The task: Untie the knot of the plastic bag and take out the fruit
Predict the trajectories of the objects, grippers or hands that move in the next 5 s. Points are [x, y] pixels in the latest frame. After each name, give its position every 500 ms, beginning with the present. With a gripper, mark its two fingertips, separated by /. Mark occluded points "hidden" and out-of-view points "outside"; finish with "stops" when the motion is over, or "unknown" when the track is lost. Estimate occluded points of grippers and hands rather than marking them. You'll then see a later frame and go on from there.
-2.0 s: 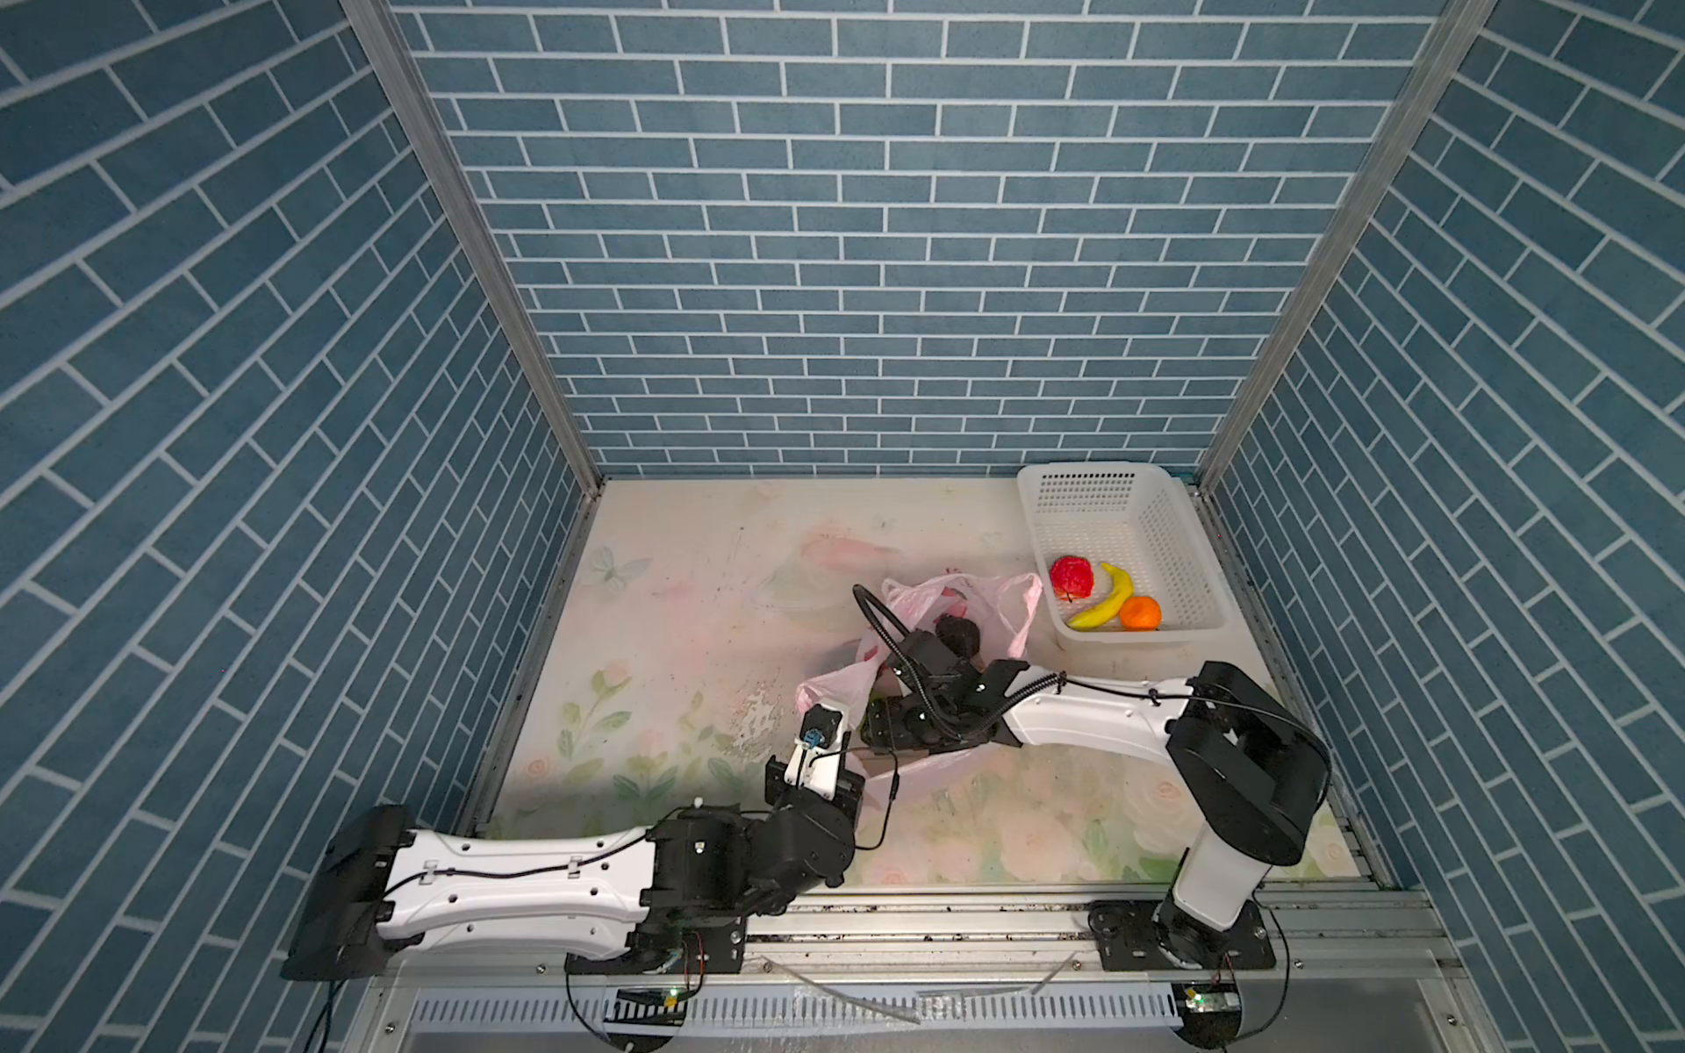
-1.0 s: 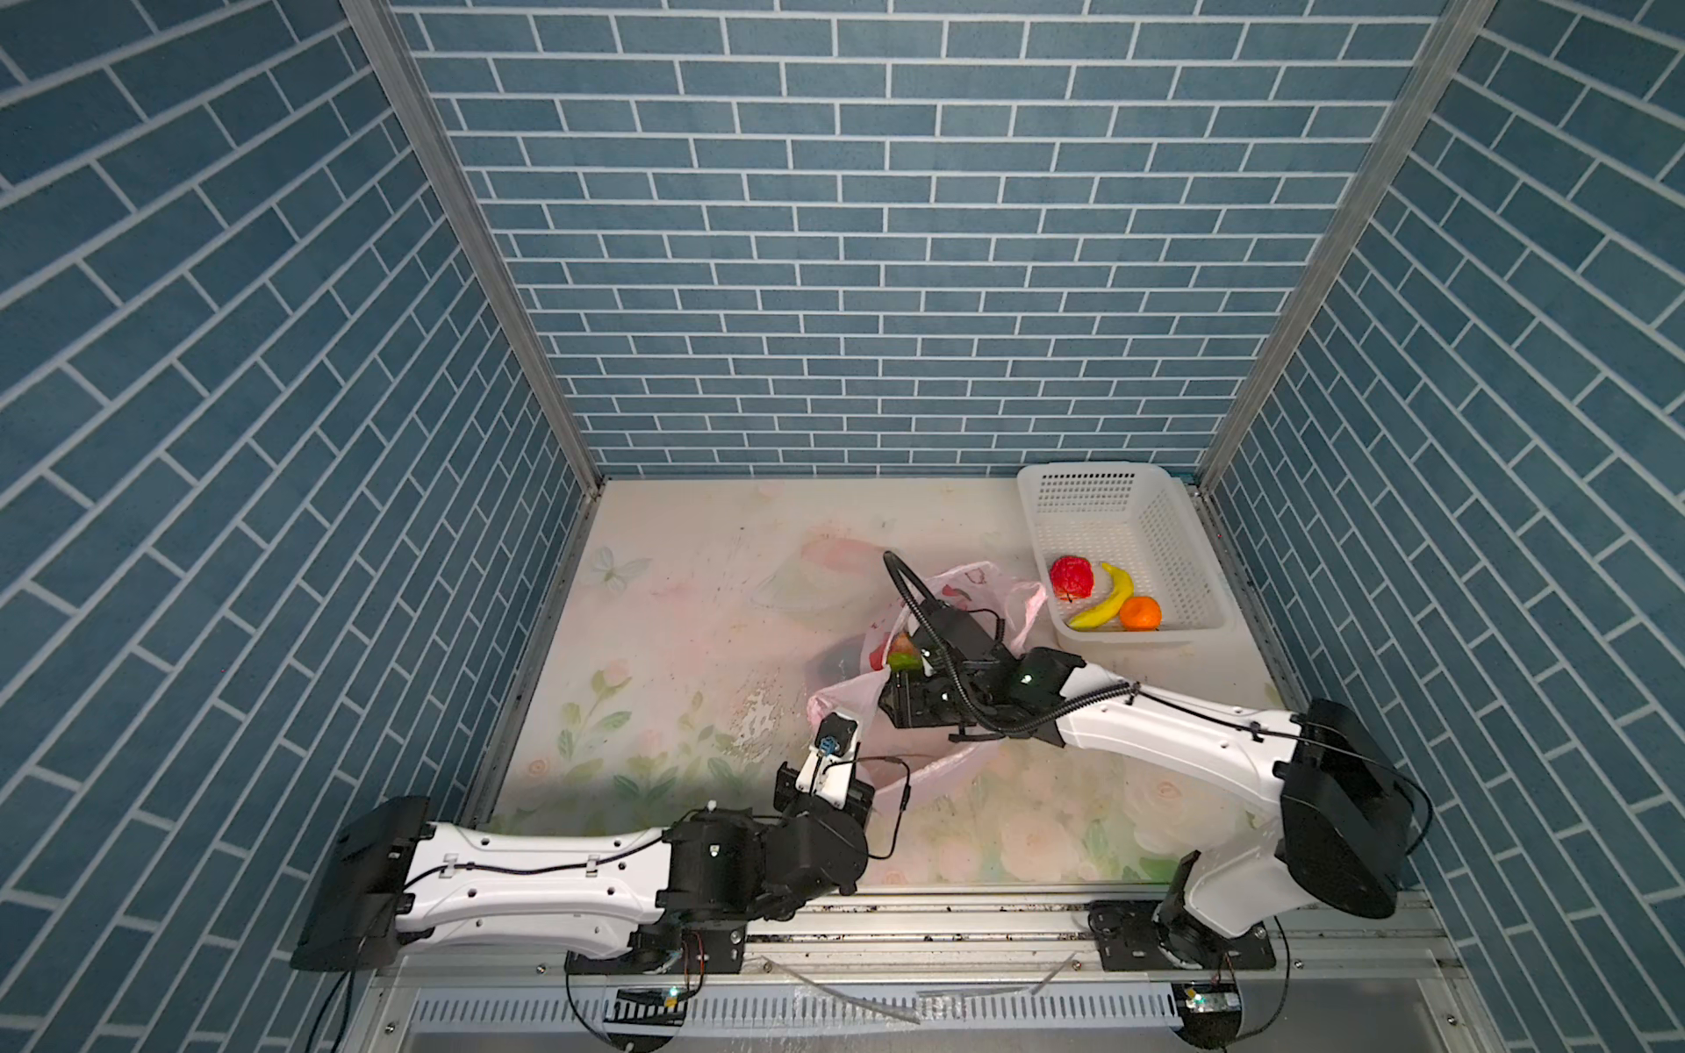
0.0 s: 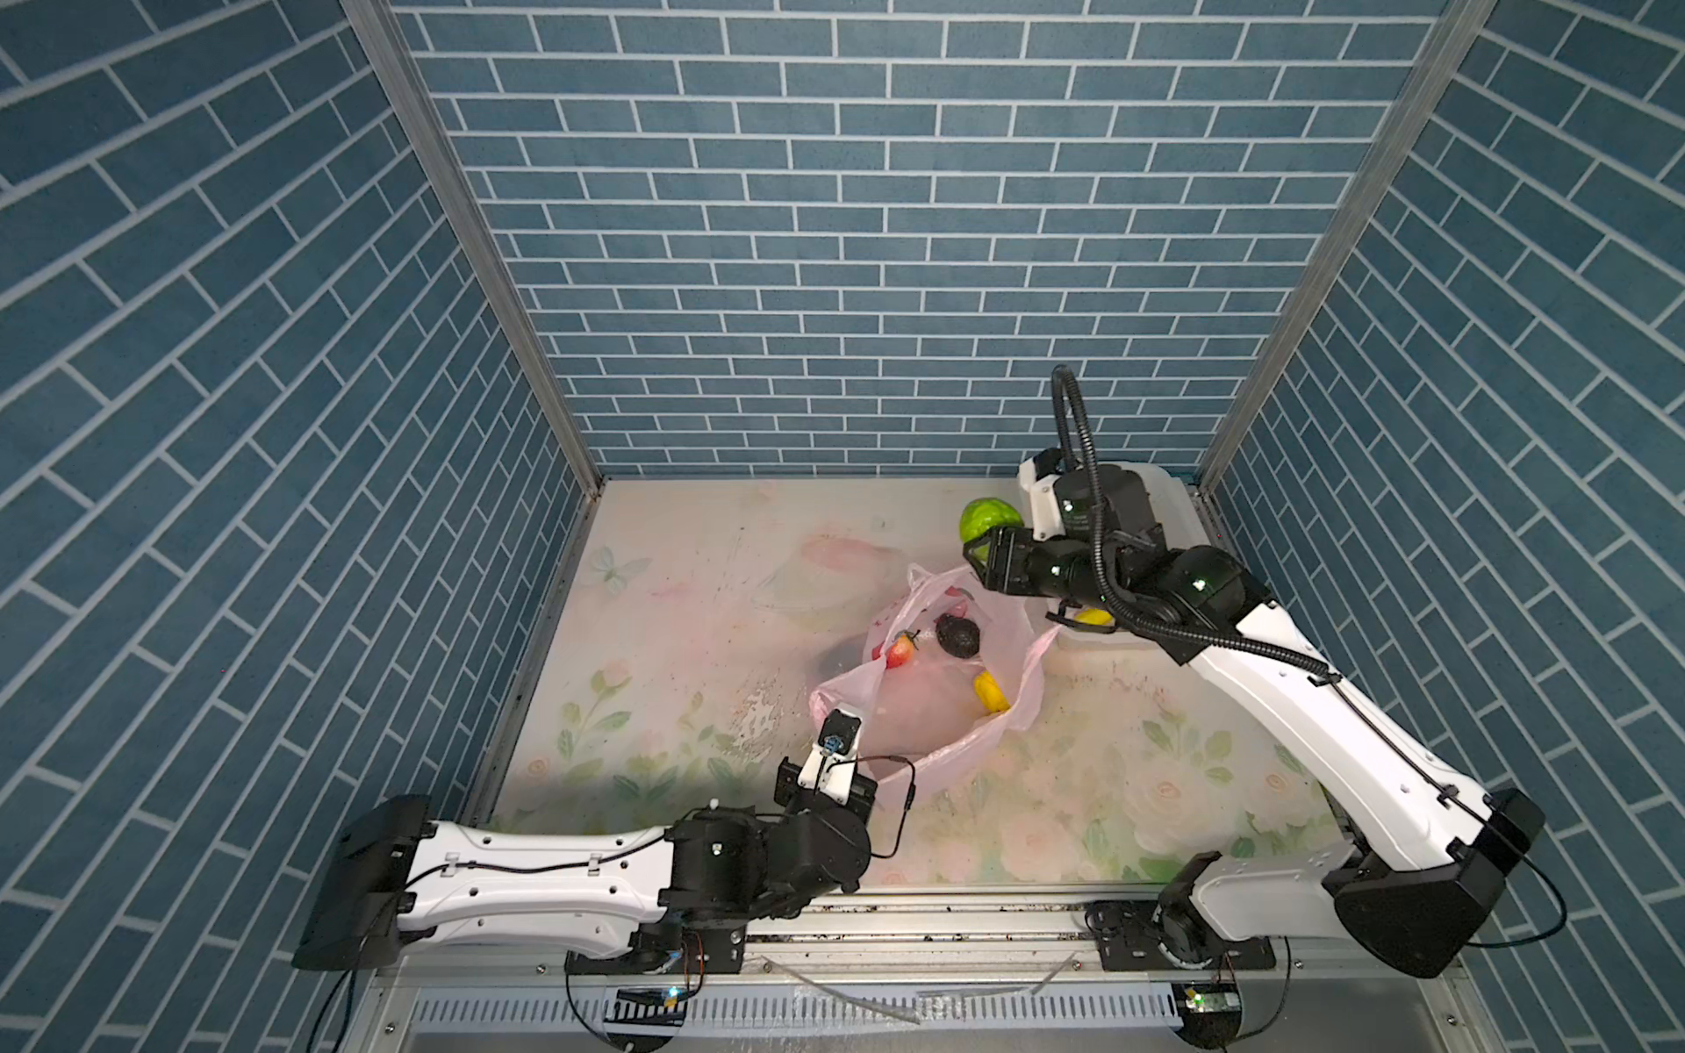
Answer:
light green bumpy fruit: [987, 526] [1114, 471] [1114, 540] [1090, 542] [1061, 534] [1061, 534] hidden [1061, 534] stops
left gripper: [827, 721]/[837, 721] [824, 719]/[835, 719] [816, 713]/[827, 713] [819, 713]/[829, 713] [817, 713]/[828, 713] [809, 714]/[819, 714] [800, 719]/[811, 719] [797, 717]/[807, 717] [792, 719]/[803, 719] [794, 723]/[804, 723] [806, 722]/[817, 722]
right gripper: [969, 550]/[998, 521] [1093, 492]/[1124, 466] [1098, 553]/[1119, 524] [1098, 558]/[1111, 524] [1084, 524]/[1107, 501] [980, 523]/[1009, 554] [908, 652]/[935, 679] [908, 716]/[927, 747] [892, 727]/[904, 762] [866, 709]/[876, 715] [867, 691]/[881, 660]

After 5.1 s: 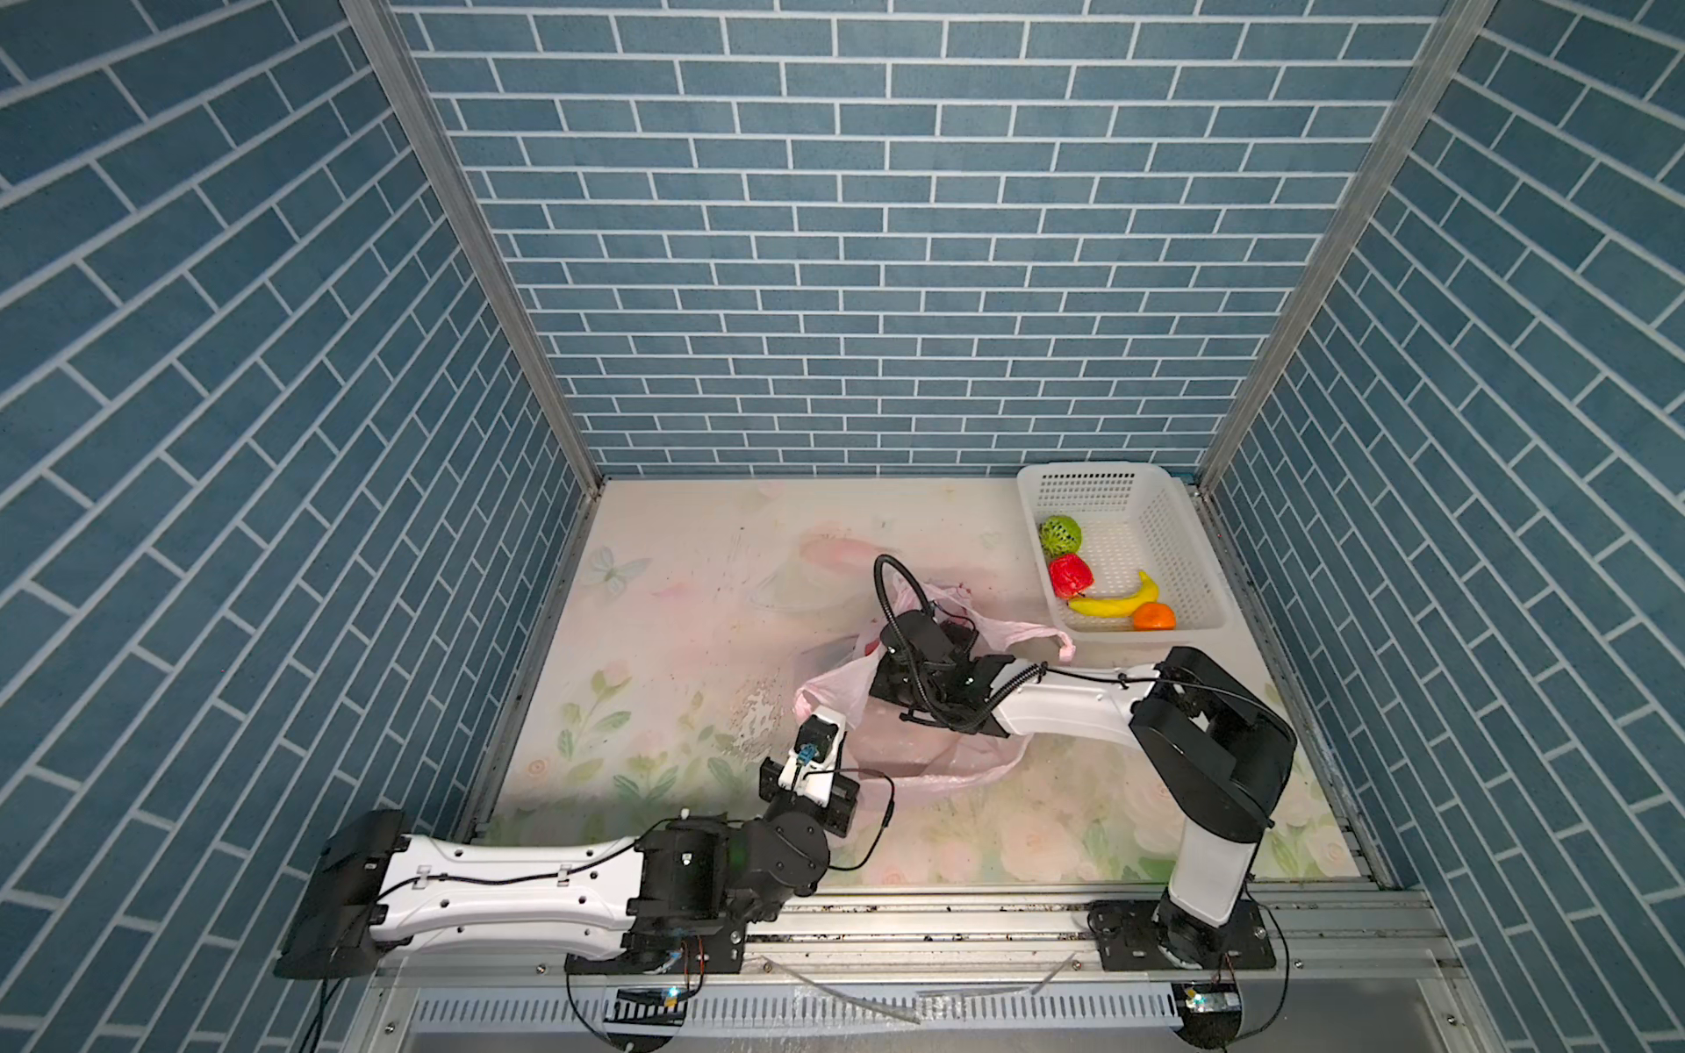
dark green avocado: hidden hidden hidden hidden [904, 664] [952, 604] [1040, 526] [1078, 551] [1114, 574] stops
right gripper: [871, 690]/[885, 658] [869, 690]/[876, 653] [867, 690]/[867, 648] [878, 689]/[889, 653] [899, 683]/[912, 644] [946, 625]/[960, 583] [1032, 544]/[1048, 502] [1066, 562]/[1085, 527] [1098, 579]/[1119, 549] [1099, 569]/[1121, 531] [1060, 535]/[1087, 528]

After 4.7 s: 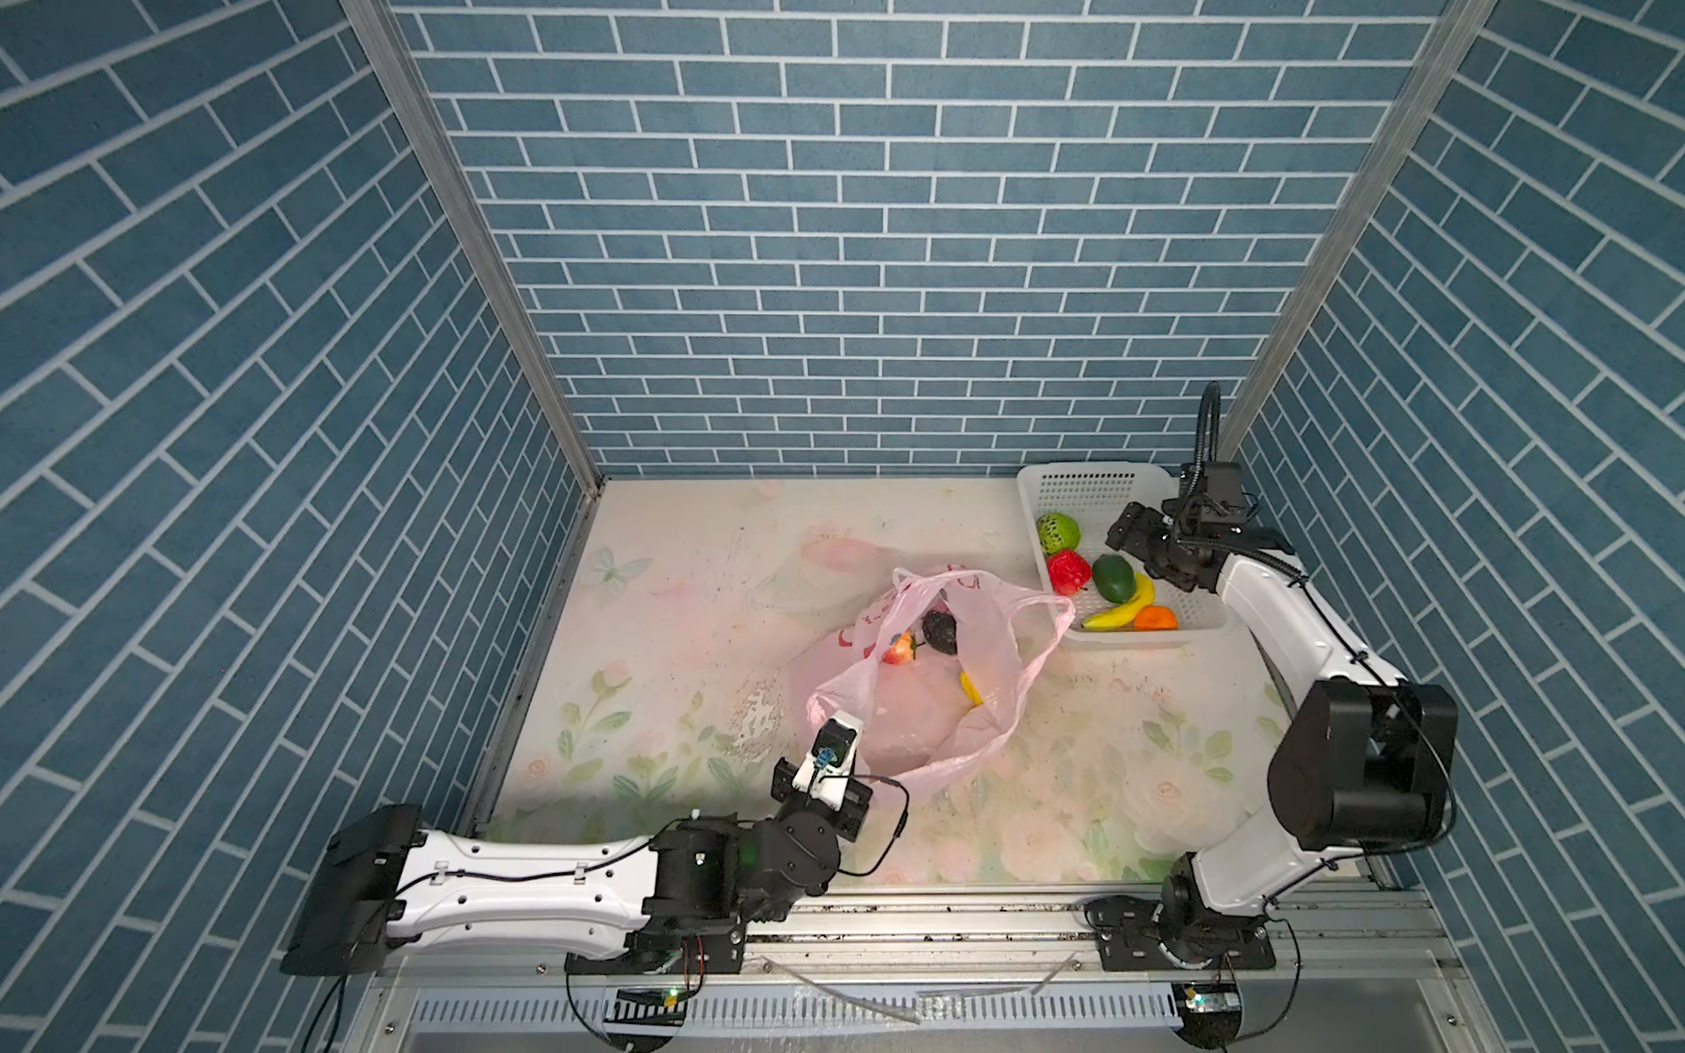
red and yellow fruit: [898, 648] [898, 648] [898, 648] [898, 648] [898, 648] [902, 646] [903, 647] hidden hidden hidden [932, 663]
right gripper: [1108, 540]/[1132, 508] [1028, 531]/[1057, 541] [955, 575]/[986, 605] [894, 672]/[923, 699] [886, 688]/[901, 721] [887, 669]/[892, 703] [907, 648]/[906, 683] [912, 644]/[912, 680] [909, 647]/[911, 682] [920, 646]/[921, 680] [938, 643]/[935, 677]

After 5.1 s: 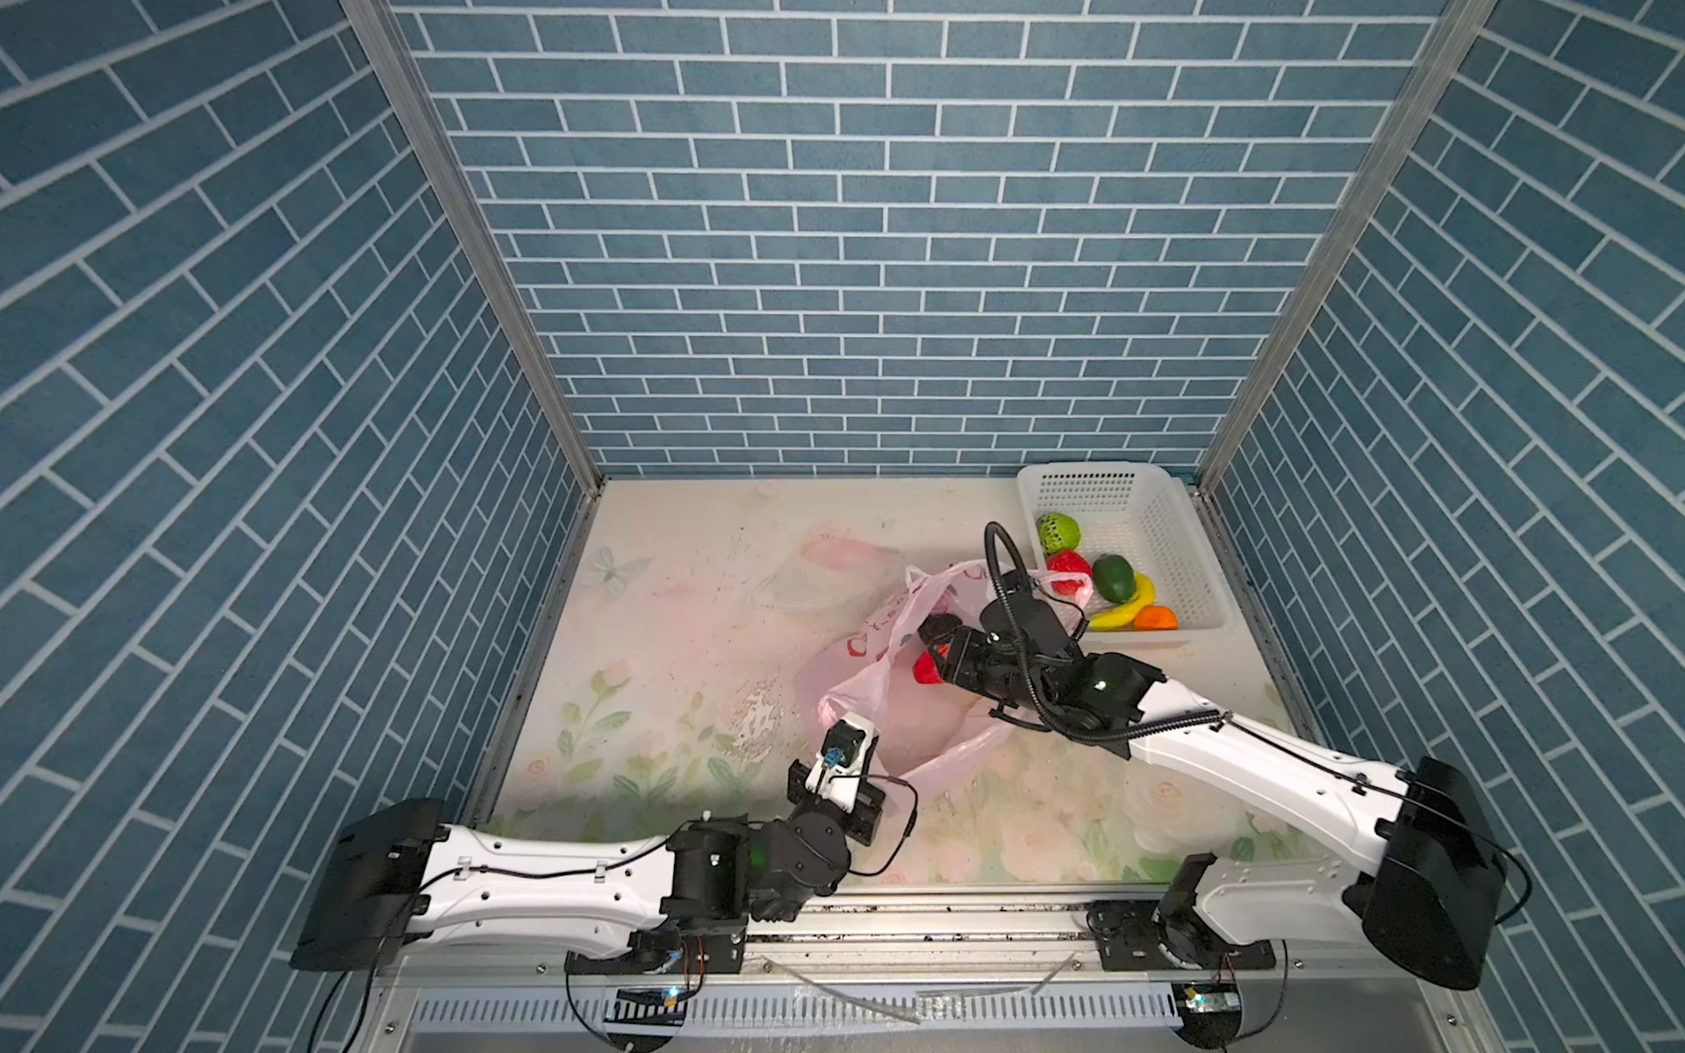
pink plastic bag: [927, 674] [927, 674] [929, 674] [929, 674] [929, 674] [929, 674] [928, 674] [927, 675] [931, 674] [937, 674] [964, 674]
red and yellow fruit: [932, 663] [998, 586] [1104, 528] [1113, 573] [1114, 616] [1114, 621] [1114, 621] hidden [1114, 621] stops
left gripper: [840, 724]/[850, 724] [840, 724]/[850, 724] [840, 724]/[850, 724] [840, 724]/[850, 724] [840, 724]/[850, 724] [844, 724]/[855, 724] [849, 722]/[859, 722] [854, 720]/[864, 720] [858, 717]/[868, 717] [864, 719]/[874, 720] [890, 734]/[900, 737]
right gripper: [940, 642]/[937, 677] [1003, 565]/[1010, 602] [1109, 509]/[1112, 544] [1116, 552]/[1124, 581] [1131, 516]/[1122, 550] [1128, 500]/[1119, 535] [1036, 541]/[1052, 576] [949, 606]/[975, 640] [909, 662]/[919, 699] [912, 654]/[915, 695] [956, 632]/[961, 669]

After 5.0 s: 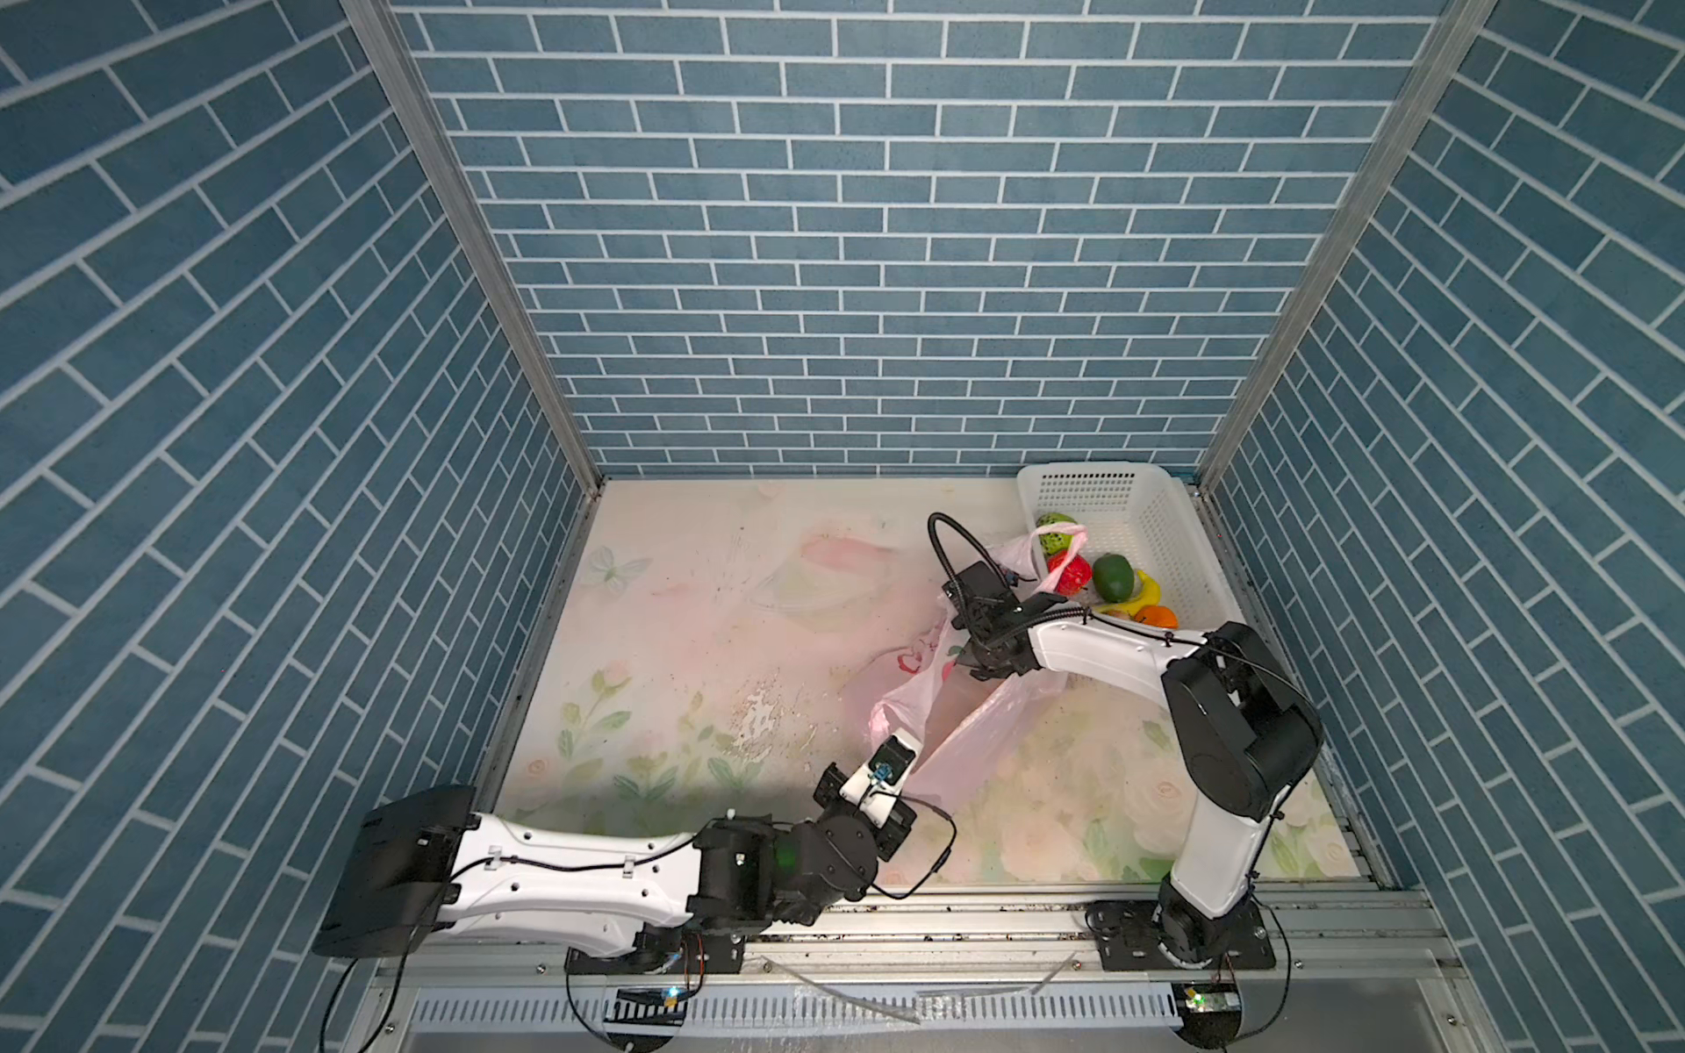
pink plastic bag: [964, 674] [958, 677] [953, 679] [955, 683] [959, 684] [961, 684] [961, 684] [953, 684] [935, 687] [943, 706] [964, 713]
left gripper: [890, 734]/[900, 737] [848, 734]/[916, 758] [811, 734]/[924, 792] [888, 671]/[934, 699] [942, 664]/[959, 687] [950, 674]/[960, 691] [943, 687]/[951, 695] [887, 692]/[895, 698] [824, 727]/[832, 732] [864, 763]/[871, 769] [890, 787]/[898, 792]
right gripper: [956, 632]/[961, 669] [945, 637]/[948, 671] [948, 637]/[953, 674] [946, 645]/[953, 680] [949, 649]/[955, 683] [951, 650]/[958, 684] [951, 650]/[958, 684] [943, 645]/[945, 679] [937, 666]/[940, 706] [948, 690]/[948, 737] [958, 642]/[948, 677]

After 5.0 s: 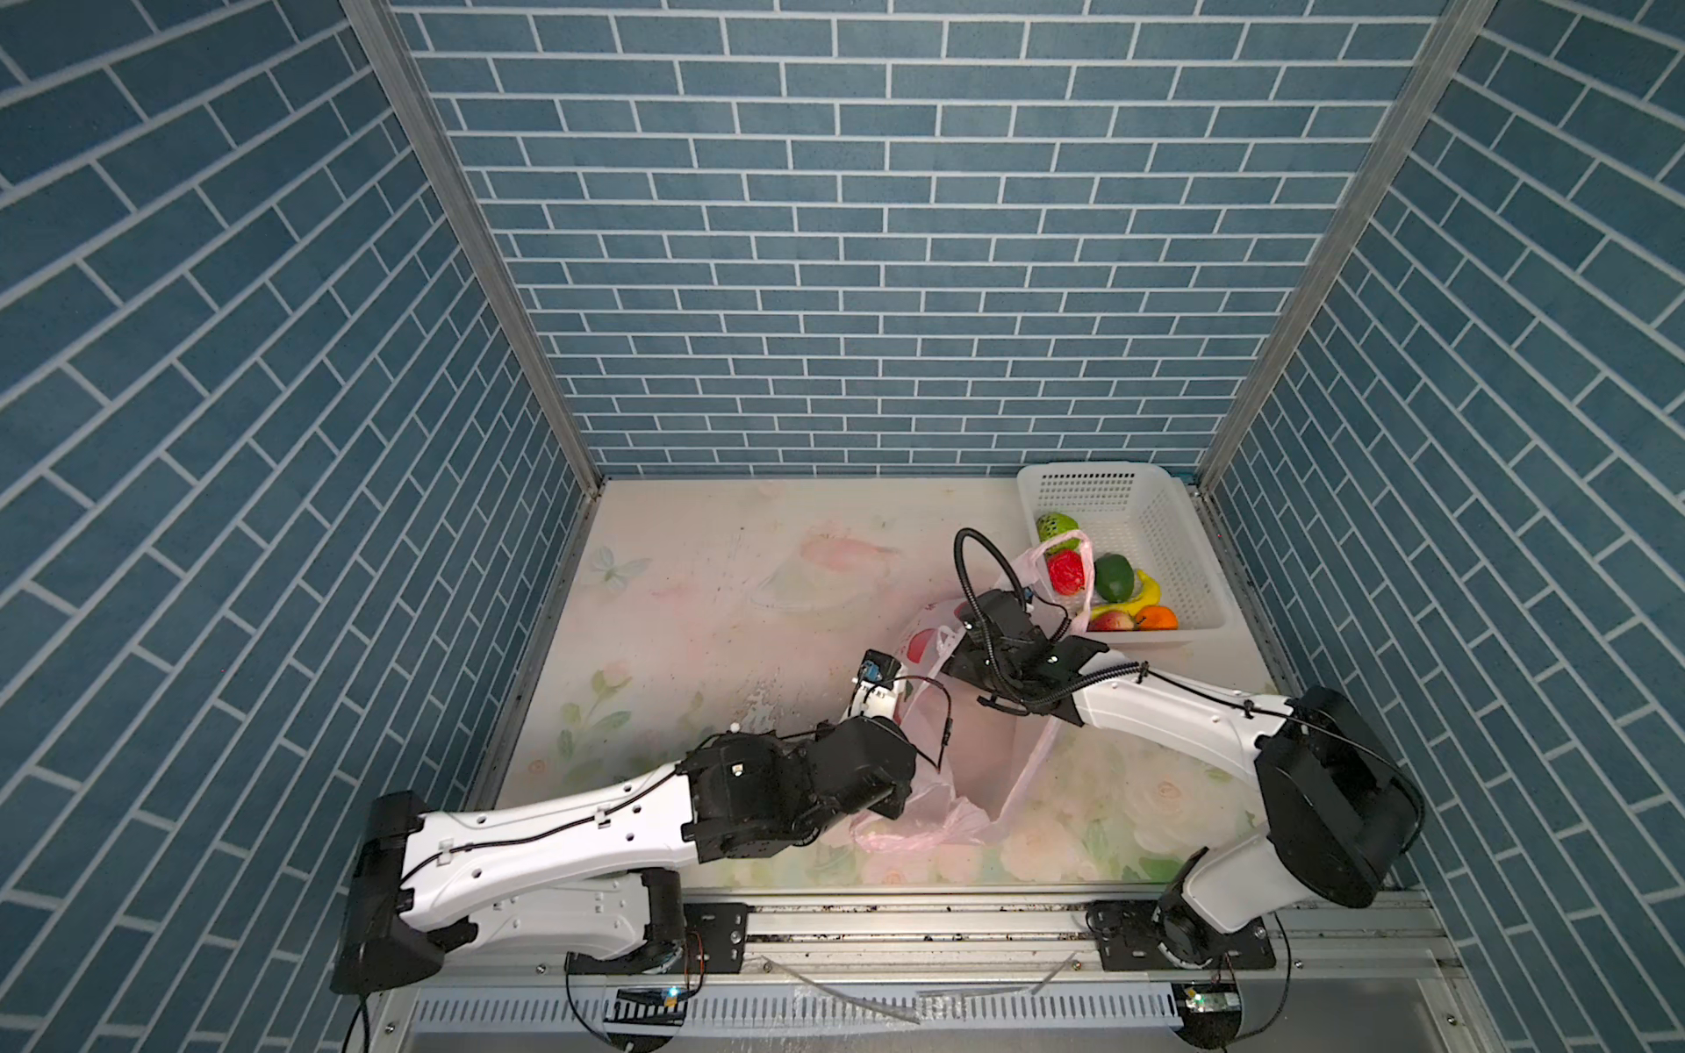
dark brown fruit: hidden hidden hidden hidden [964, 687] [1000, 658] [1061, 609] [1104, 570] [1120, 548] stops
left gripper: [890, 787]/[898, 792] [893, 790]/[900, 795] [893, 790]/[900, 795] [888, 785]/[896, 791] [884, 781]/[892, 786] [873, 778]/[881, 783] [857, 775]/[865, 781] [843, 773]/[851, 779] [831, 772]/[839, 777] stops
right gripper: [958, 642]/[948, 677] [948, 637]/[943, 677] [943, 640]/[940, 679] [948, 651]/[944, 691] [954, 662]/[949, 703] [992, 637]/[986, 679] [1051, 588]/[1046, 630] [1095, 550]/[1089, 591] [1114, 529]/[1105, 567] stops

